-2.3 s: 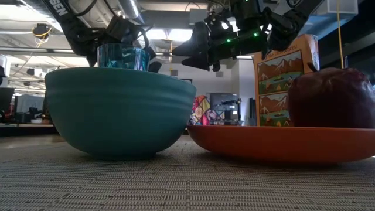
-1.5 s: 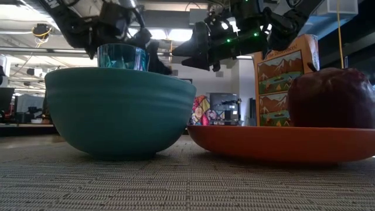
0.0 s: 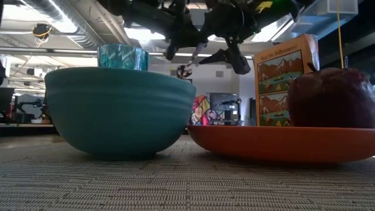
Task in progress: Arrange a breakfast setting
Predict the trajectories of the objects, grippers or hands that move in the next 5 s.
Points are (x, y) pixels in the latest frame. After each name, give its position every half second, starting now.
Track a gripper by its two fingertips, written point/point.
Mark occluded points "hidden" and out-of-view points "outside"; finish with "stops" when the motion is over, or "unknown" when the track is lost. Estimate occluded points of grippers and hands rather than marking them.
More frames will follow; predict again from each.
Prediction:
metal spoon: (192, 59) (205, 73) (217, 88) (227, 99) hidden hidden hidden hidden hidden hidden hidden
robot's left gripper: (205, 43)/(206, 41) (211, 44)/(211, 42) (209, 46)/(210, 40) (198, 35)/(201, 28) (195, 38)/(198, 33) (193, 40)/(197, 35) (186, 49)/(190, 45) (159, 81)/(163, 78) (156, 100)/(157, 100) (152, 103)/(151, 104) (165, 100)/(164, 102)
robot's right gripper: (200, 64)/(193, 47) (201, 64)/(196, 53) (207, 72)/(207, 71) (243, 105)/(243, 104) (273, 127)/(274, 127) (290, 128)/(291, 127) (284, 123)/(288, 116) (287, 105)/(293, 103) (285, 101)/(290, 101) (284, 100)/(290, 99) (281, 97)/(286, 97)

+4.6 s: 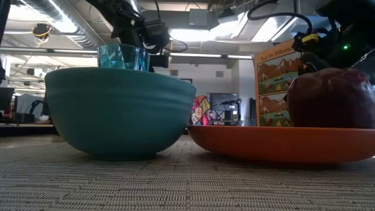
robot's left gripper: (153, 102)/(151, 104) (166, 99)/(166, 101) (172, 70)/(172, 70) (159, 13)/(158, 8) (119, 31)/(117, 25) (107, 30)/(103, 25) (103, 50)/(99, 44) (97, 43)/(92, 37) (100, 48)/(98, 44) (98, 57)/(98, 57) (98, 57)/(98, 57)
robot's right gripper: (284, 100)/(290, 99) (281, 98)/(286, 98) (264, 55)/(268, 57) (262, 24)/(256, 37) (294, 25)/(285, 37) (304, 39)/(295, 52) (303, 41)/(293, 56) (312, 47)/(299, 58) (307, 48)/(296, 58) (301, 53)/(301, 54) (300, 55)/(298, 57)

